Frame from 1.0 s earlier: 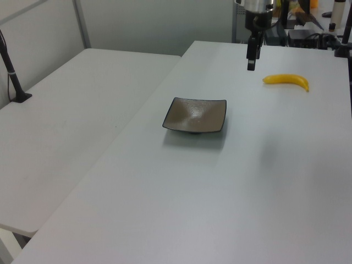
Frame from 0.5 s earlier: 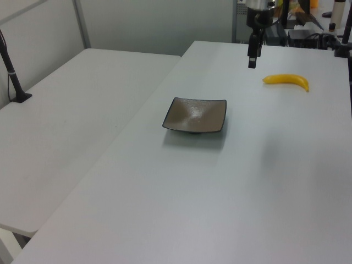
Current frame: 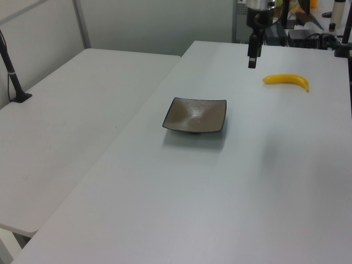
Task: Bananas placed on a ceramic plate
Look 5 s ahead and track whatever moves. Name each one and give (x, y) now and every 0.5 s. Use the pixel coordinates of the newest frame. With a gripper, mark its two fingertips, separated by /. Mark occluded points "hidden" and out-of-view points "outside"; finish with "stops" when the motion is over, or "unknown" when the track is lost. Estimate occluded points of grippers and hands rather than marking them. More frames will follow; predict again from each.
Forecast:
gripper: (257, 57)/(252, 68) (257, 57)/(252, 68) (257, 57)/(252, 68) (258, 55)/(252, 66) (259, 52)/(253, 62) (262, 52)/(256, 63) (272, 50)/(266, 62) (281, 49)/(275, 60) (286, 54)/(281, 65) (291, 65)/(288, 76) (291, 77)/(289, 87)

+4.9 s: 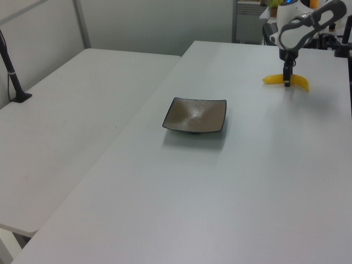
yellow banana: (288, 80) (288, 79) (277, 74) (263, 72) (239, 76) (219, 80) (199, 101) (198, 112) stops
gripper: (290, 75)/(287, 86) (290, 78)/(290, 82) (286, 78)/(286, 81) (265, 73)/(264, 76) (242, 80)/(239, 82) (223, 86)/(220, 88) (208, 96)/(201, 99) (208, 92)/(195, 95) (222, 86)/(211, 93) (253, 67)/(249, 78) (271, 46)/(269, 56)

